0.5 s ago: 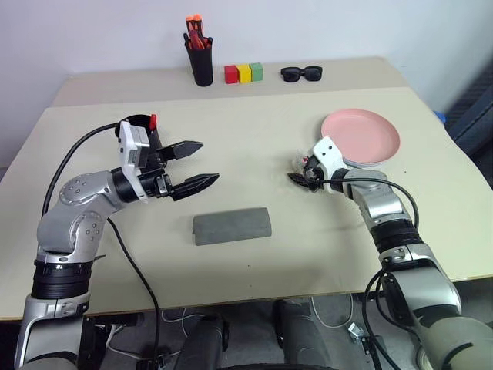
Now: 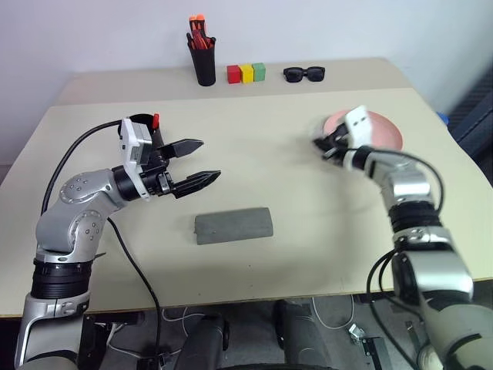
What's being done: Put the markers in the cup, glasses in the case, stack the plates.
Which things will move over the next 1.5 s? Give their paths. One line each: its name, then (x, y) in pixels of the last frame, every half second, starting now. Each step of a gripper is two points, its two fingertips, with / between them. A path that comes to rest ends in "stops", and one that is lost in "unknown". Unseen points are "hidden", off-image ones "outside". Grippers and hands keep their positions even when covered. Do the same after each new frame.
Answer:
crumpled white and red paper: (326, 133) (355, 136) (357, 137) (367, 141)
left gripper: (204, 142)/(221, 172) (203, 143)/(220, 173) (191, 162)/(204, 191) (179, 175)/(193, 205)
right gripper: (325, 133)/(313, 140) (352, 129)/(341, 135) (336, 132)/(317, 156) (309, 194)/(303, 234)

